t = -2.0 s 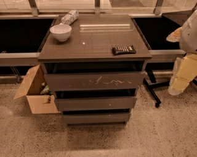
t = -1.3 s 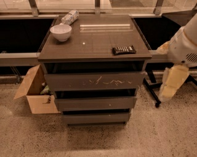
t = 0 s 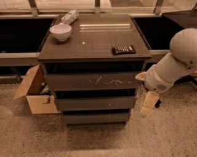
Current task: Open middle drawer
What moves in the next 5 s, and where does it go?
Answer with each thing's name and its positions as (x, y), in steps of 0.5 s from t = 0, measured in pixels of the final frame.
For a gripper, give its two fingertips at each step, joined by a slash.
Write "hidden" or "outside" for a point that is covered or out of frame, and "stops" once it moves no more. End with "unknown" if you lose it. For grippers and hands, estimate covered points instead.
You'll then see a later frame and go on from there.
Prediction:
robot gripper: (135, 77)/(142, 117) (126, 86)/(134, 121) (119, 94)/(126, 126) (118, 94)/(124, 127) (115, 97)/(121, 128) (112, 100)/(119, 130) (110, 100)/(117, 129) (110, 99)/(117, 127) (110, 95)/(117, 123) (110, 94)/(116, 121) (110, 93)/(115, 119)

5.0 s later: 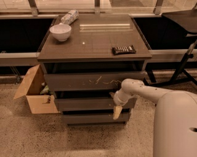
gray drawer: (96, 102) (96, 103) (96, 104) (96, 105) (96, 106) stops
robot gripper: (110, 93)/(115, 119) (109, 95)/(113, 115) (109, 97)/(111, 111) (108, 99)/(110, 108) (108, 102)/(110, 109) (108, 102)/(109, 110) (108, 102)/(109, 110) (107, 100)/(111, 114) (106, 98)/(112, 119) (105, 98)/(112, 121) (104, 103)/(108, 120)

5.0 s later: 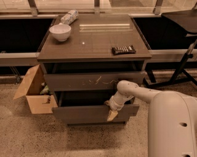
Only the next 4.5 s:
gray drawer: (96, 107) (96, 109) (96, 111) (96, 113) (96, 115) (96, 116) stops
robot gripper: (104, 103)/(108, 120) (103, 109)/(105, 120) (102, 113)/(104, 121) (101, 116)/(103, 123) (99, 120)/(102, 126) (100, 121)/(102, 128) (100, 121)/(102, 128) (99, 119)/(105, 134) (98, 115)/(111, 143) (99, 121)/(106, 142)

